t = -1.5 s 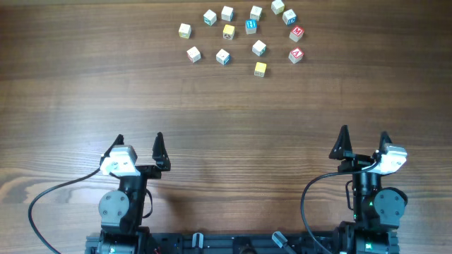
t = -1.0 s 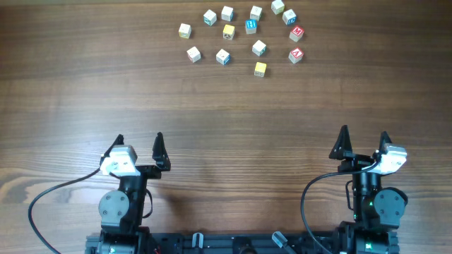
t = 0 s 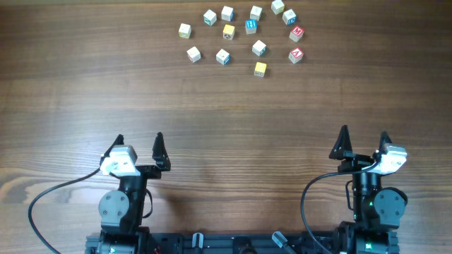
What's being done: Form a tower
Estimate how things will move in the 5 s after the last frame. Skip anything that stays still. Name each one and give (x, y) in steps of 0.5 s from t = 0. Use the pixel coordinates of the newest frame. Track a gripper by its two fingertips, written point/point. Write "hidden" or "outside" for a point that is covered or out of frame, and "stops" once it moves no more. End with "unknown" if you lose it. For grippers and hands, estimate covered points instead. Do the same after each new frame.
white wooden block: (194, 54) (194, 54) (194, 54) (194, 54) (194, 54) (194, 54) hidden (175, 76) (185, 108) hidden hidden
robot's left gripper: (123, 135)/(159, 134) (123, 135)/(159, 134) (111, 125)/(151, 126) (72, 30)/(131, 34) outside (182, 40)/(212, 34) (182, 59)/(205, 45) (173, 59)/(181, 58) (190, 128)/(197, 127) (179, 128)/(186, 129) (168, 120)/(183, 122)

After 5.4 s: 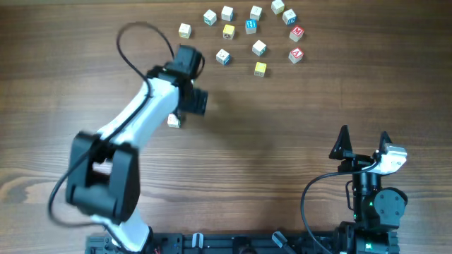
robot's left gripper: (164, 97)/(197, 103) (93, 160)/(143, 166) (86, 175)/(137, 181) stops
robot's right gripper: (345, 126)/(381, 132) (345, 126)/(381, 132) (345, 125)/(381, 130) (336, 124)/(354, 119) (290, 44)/(319, 53) (258, 16)/(290, 26) (248, 31)/(272, 46) (253, 41)/(268, 49) (253, 45)/(277, 46) (256, 42)/(277, 48) (263, 50)/(271, 51)

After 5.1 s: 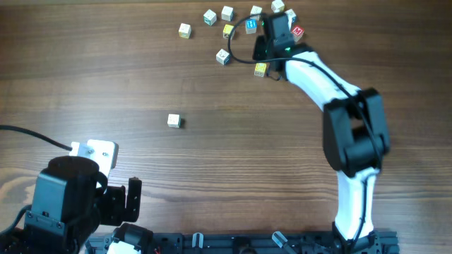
robot's right gripper: (261, 43)/(269, 44) (191, 85)/(200, 86) (171, 107)/(180, 109) (170, 113)/(180, 114) (166, 117)/(183, 118) (167, 122)/(181, 122) (169, 121)/(180, 121) (159, 119)/(190, 116) (239, 18)/(270, 29) (282, 29)/(306, 40) (291, 32)/(298, 35)

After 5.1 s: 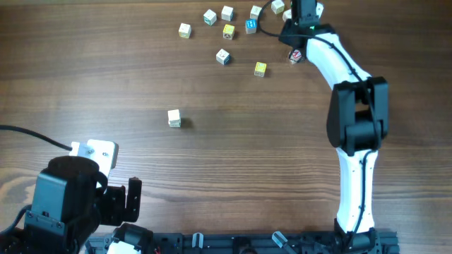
robot's right gripper: (291, 31)/(298, 34) (183, 85)/(191, 82) (172, 115)/(180, 111) (167, 113)/(182, 107) (186, 127)/(213, 115) (185, 129)/(204, 120) (191, 128)/(198, 125) (223, 124)/(233, 124) (218, 125)/(242, 123) (229, 139)/(250, 143) (228, 145)/(237, 147)

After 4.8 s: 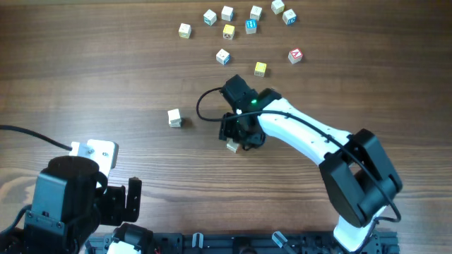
red letter M block: (232, 145) hidden (203, 107) (204, 107) (204, 107) (204, 107) (206, 109) (208, 111) hidden hidden hidden
robot's right gripper: (224, 137)/(243, 142) (205, 115)/(213, 116) (201, 102)/(211, 104) (200, 91)/(218, 109) (212, 76)/(237, 95) (203, 75)/(227, 92) (200, 94)/(218, 108) (203, 103)/(217, 116) (214, 104)/(221, 109) (233, 56)/(241, 58) (232, 56)/(243, 58)

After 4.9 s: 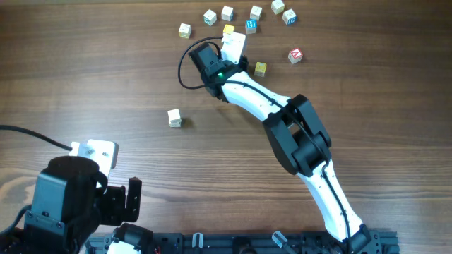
red letter M block: hidden hidden (239, 69) hidden hidden (194, 70) hidden hidden hidden (172, 113) (172, 113)
robot's left gripper: (86, 175)/(137, 181) (86, 175)/(137, 181) (86, 175)/(137, 181) (86, 175)/(137, 181) (86, 175)/(137, 181) (86, 175)/(137, 181) (86, 175)/(137, 181) (86, 175)/(137, 181) (86, 175)/(137, 181) (79, 172)/(131, 178) (136, 107)/(182, 126)
robot's right gripper: (235, 55)/(245, 58) (218, 61)/(249, 61) (224, 64)/(252, 53) (218, 76)/(238, 66) (230, 79)/(238, 77) (166, 108)/(173, 102) (171, 119)/(178, 114) (165, 120)/(180, 107) (172, 98)/(206, 83) (250, 98)/(290, 96) (338, 79)/(382, 100)

